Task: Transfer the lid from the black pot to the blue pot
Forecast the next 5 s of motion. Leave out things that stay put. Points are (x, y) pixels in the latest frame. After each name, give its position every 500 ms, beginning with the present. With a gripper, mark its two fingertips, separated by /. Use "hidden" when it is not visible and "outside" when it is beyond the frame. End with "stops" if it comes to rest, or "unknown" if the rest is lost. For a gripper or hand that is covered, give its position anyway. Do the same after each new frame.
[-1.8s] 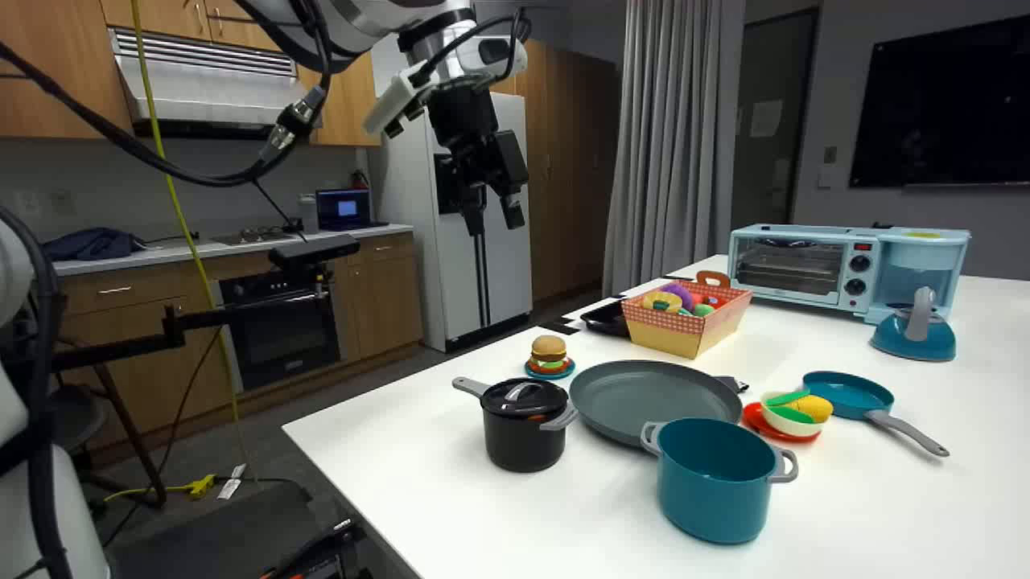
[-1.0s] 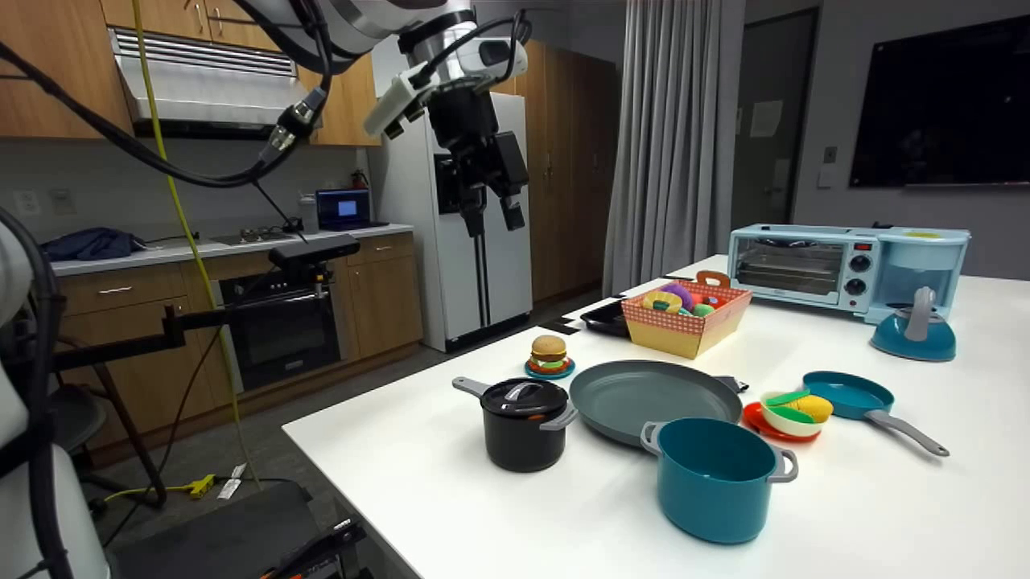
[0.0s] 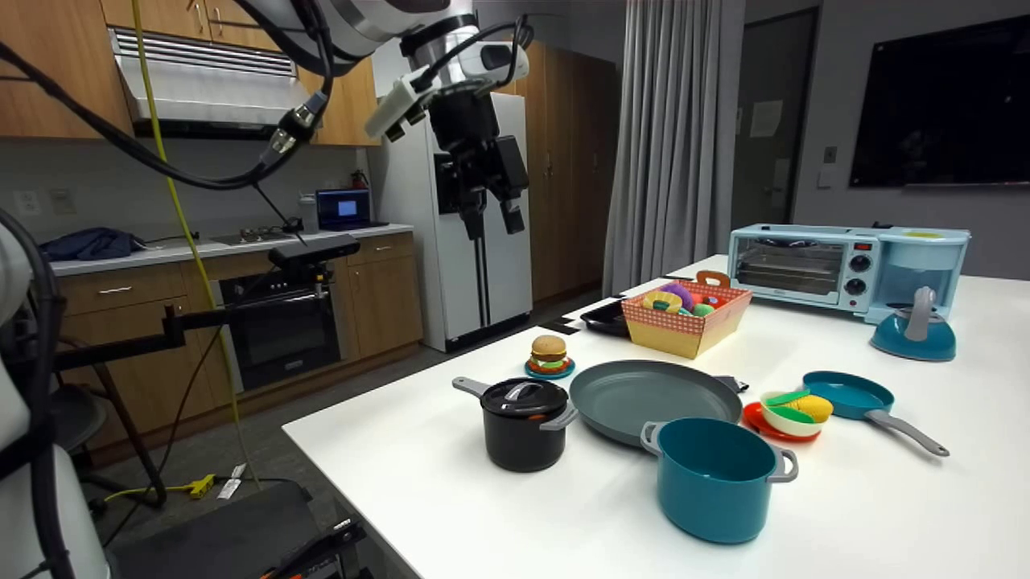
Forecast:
gripper: (517, 231)/(481, 237) (516, 255)/(480, 258) (510, 294)/(474, 293) (499, 323)/(458, 321) (512, 349)/(465, 347) (524, 364)/(476, 361) (541, 376)/(491, 374) (551, 379)/(503, 377) (539, 389)/(520, 387) (534, 388)/(525, 388) (537, 386)/(528, 385)

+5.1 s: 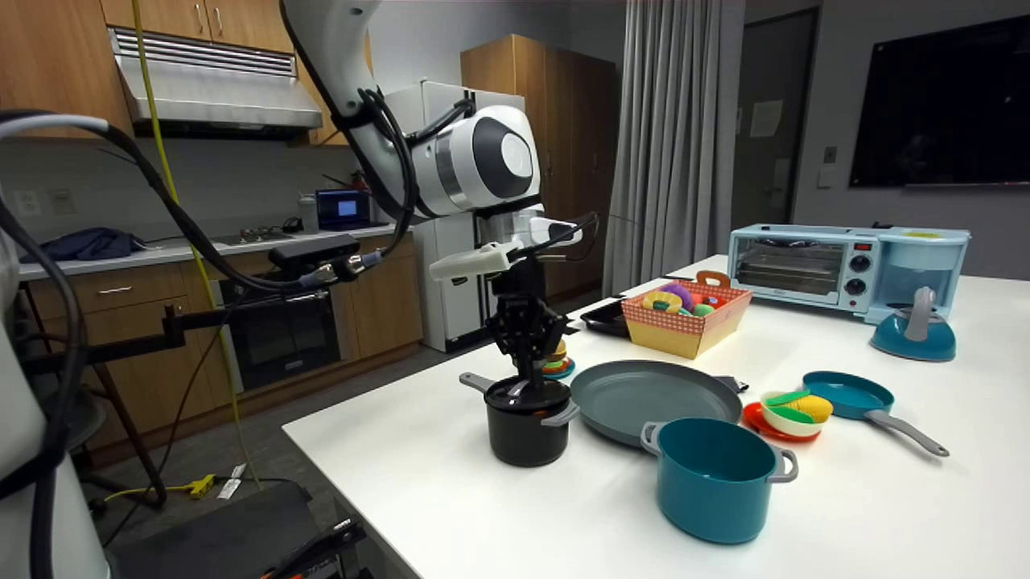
glass pot lid: (528, 391) (566, 343) (598, 286) (620, 258) (657, 324) (690, 373) (707, 389) (711, 401) (715, 427) (720, 444) (721, 447)
gripper: (537, 385)/(529, 384) (553, 369)/(545, 368) (614, 254)/(604, 256) (625, 239)/(616, 242) (673, 328)/(664, 327) (702, 369)/(693, 367) (717, 381)/(709, 378) (718, 393)/(713, 390) (725, 414)/(720, 410) (718, 421)/(699, 407) (702, 402)/(674, 387)

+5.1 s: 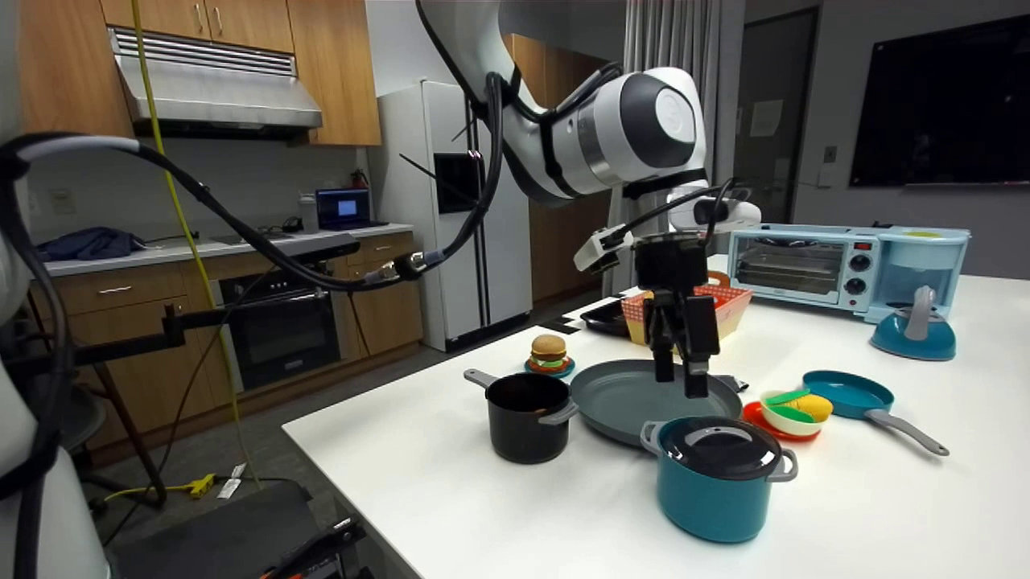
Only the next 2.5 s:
gripper: (697, 397)/(667, 383) (647, 323)/(607, 317) (619, 282)/(570, 279) (564, 296)/(517, 288) (505, 284)/(464, 277) (491, 276)/(452, 270)

